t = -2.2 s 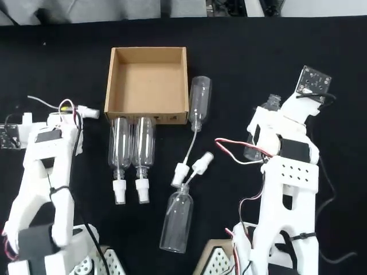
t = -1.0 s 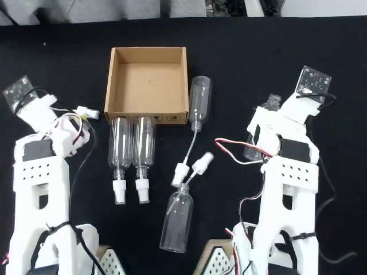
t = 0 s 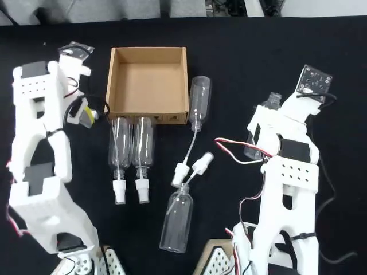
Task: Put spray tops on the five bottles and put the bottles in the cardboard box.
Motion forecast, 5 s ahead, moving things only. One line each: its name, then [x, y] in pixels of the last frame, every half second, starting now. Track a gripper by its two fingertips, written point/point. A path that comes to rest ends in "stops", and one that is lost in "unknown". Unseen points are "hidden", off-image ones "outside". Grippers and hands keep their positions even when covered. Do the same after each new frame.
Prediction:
white spray top with tube: [75, 109] [75, 109] [75, 109] [77, 112] [80, 116] [72, 115] [63, 113] [55, 111] [56, 108] [58, 104] [67, 100]
clear plastic bottle: [263, 128] [263, 128] [263, 128] [263, 128] [263, 128] [263, 128] [263, 128] [263, 128] [259, 128] [256, 127] [253, 126]
left gripper: [78, 117]/[92, 125] [80, 113]/[91, 125] [82, 110]/[90, 125] [85, 110]/[92, 123] [89, 111]/[94, 121] [81, 109]/[86, 117] [72, 107]/[78, 114] [64, 104]/[69, 111] [61, 97]/[67, 100] [58, 91]/[65, 90] [64, 84]/[71, 80]
right gripper: [254, 119]/[274, 126] [254, 119]/[274, 126] [254, 119]/[274, 126] [254, 119]/[274, 126] [254, 119]/[274, 126] [254, 119]/[274, 126] [254, 119]/[274, 126] [254, 119]/[274, 126] [250, 118]/[271, 125] [247, 118]/[268, 124] [243, 117]/[265, 123]

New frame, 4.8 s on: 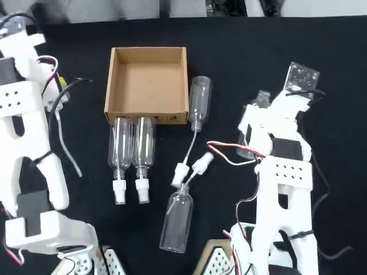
white spray top with tube: [58, 102] [80, 98] [94, 96] [96, 98] [99, 99] [97, 95] [94, 89] [92, 85] [104, 87] [114, 89] [123, 96]
clear plastic bottle: [254, 127] [251, 126] [246, 126] [238, 127] [230, 127] [213, 129] [199, 133] [192, 137] [190, 138] [185, 141] [185, 141]
left gripper: [56, 87]/[63, 84] [75, 81]/[83, 75] [86, 78]/[95, 70] [87, 79]/[96, 71] [88, 80]/[97, 72] [86, 79]/[95, 71] [83, 75]/[91, 67] [81, 71]/[88, 63] [93, 73]/[102, 66] [104, 76]/[112, 68] [116, 83]/[124, 77]
right gripper: [244, 117]/[266, 123] [241, 117]/[263, 122] [235, 118]/[258, 122] [225, 120]/[251, 121] [215, 122]/[244, 121] [199, 127]/[226, 122] [184, 132]/[211, 124] [177, 138]/[203, 128] [175, 140]/[201, 128] [170, 144]/[196, 131] [170, 144]/[196, 131]

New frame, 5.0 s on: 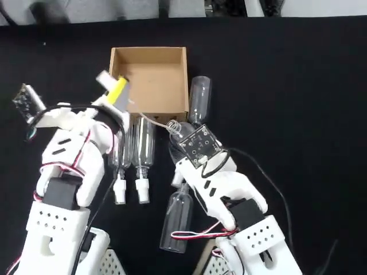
white spray top with tube: [123, 96] [137, 103] [150, 109] [164, 116] [167, 119] [169, 122] [173, 123] [177, 120] [180, 114] [181, 110] [184, 112]
clear plastic bottle: [185, 141] [185, 142] [186, 142] [186, 143] [186, 142] [186, 142] [186, 141] [186, 141] [187, 138] [188, 135] [189, 133]
left gripper: [116, 83]/[124, 77] [129, 92]/[140, 87] [143, 101]/[155, 96] [157, 110]/[171, 106] [151, 107]/[170, 101] [146, 103]/[169, 97] [137, 98]/[162, 90] [123, 90]/[148, 80] [118, 89]/[143, 78] [133, 96]/[158, 90] [148, 103]/[173, 102]
right gripper: [170, 144]/[196, 131] [170, 144]/[196, 131] [169, 145]/[196, 132] [169, 145]/[196, 132] [169, 145]/[196, 132] [169, 144]/[196, 131] [169, 142]/[196, 131] [170, 138]/[198, 129] [171, 132]/[200, 125] [171, 128]/[201, 122] [172, 129]/[202, 121]

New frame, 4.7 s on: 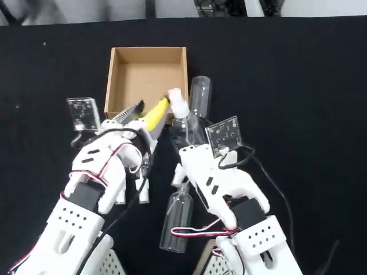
white spray top with tube: [181, 109] [186, 113] [191, 119] [194, 127] [193, 129] [193, 130] [196, 129] [200, 118] [201, 94] [202, 70] [187, 58]
clear plastic bottle: [188, 134] [189, 132] [192, 131] [193, 131] [190, 131] [190, 131] [193, 131] [198, 122] [199, 103] [200, 83] [186, 74]
left gripper: [143, 101]/[168, 96] [151, 104]/[176, 105] [159, 108]/[184, 114] [159, 111]/[184, 117] [139, 107]/[164, 109] [103, 106]/[128, 102] [80, 118]/[98, 113] [81, 128]/[90, 125] stops
right gripper: [171, 128]/[201, 121] [173, 129]/[203, 121] [176, 129]/[204, 120] [178, 129]/[206, 120] [175, 131]/[203, 120] [174, 132]/[202, 121] [177, 131]/[206, 120] [181, 120]/[213, 112] [181, 98]/[213, 93] [181, 77]/[214, 74] [169, 68]/[199, 65]

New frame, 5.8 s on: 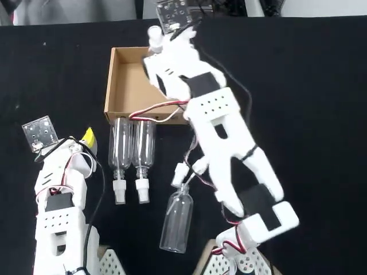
white spray top with tube: [157, 44] [138, 39] [130, 36] [122, 38] [119, 46] [120, 49] [123, 48] [123, 45] [124, 41] stops
clear plastic bottle: [158, 62] [141, 58] [133, 56] [126, 58] [124, 65] [124, 67] [125, 66] [126, 63] [126, 61] stops
right gripper: [144, 60]/[168, 54] [128, 56]/[151, 49] [120, 52]/[143, 47] [112, 53]/[136, 50] [111, 61]/[133, 57] [111, 63]/[133, 59] [111, 64]/[135, 60] [111, 65]/[137, 60] [111, 65]/[139, 60] [115, 70]/[141, 63] [119, 75]/[144, 67]

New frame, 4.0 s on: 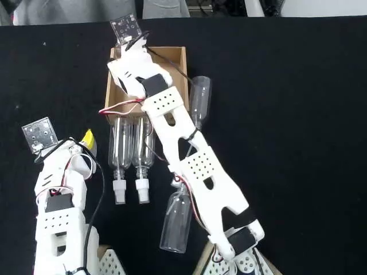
clear plastic bottle: [200, 101] [200, 101] [200, 101] [200, 101] [200, 101] [200, 101] [200, 101] [200, 101] [201, 101] [201, 101] [212, 99]
right gripper: [111, 65]/[139, 60] [115, 70]/[141, 63] [119, 75]/[144, 67] [137, 80]/[160, 73] [163, 84]/[186, 79] [190, 88]/[213, 86] [189, 92]/[213, 90] [189, 96]/[213, 93] [188, 98]/[213, 95] [188, 98]/[212, 94] [201, 91]/[222, 91]

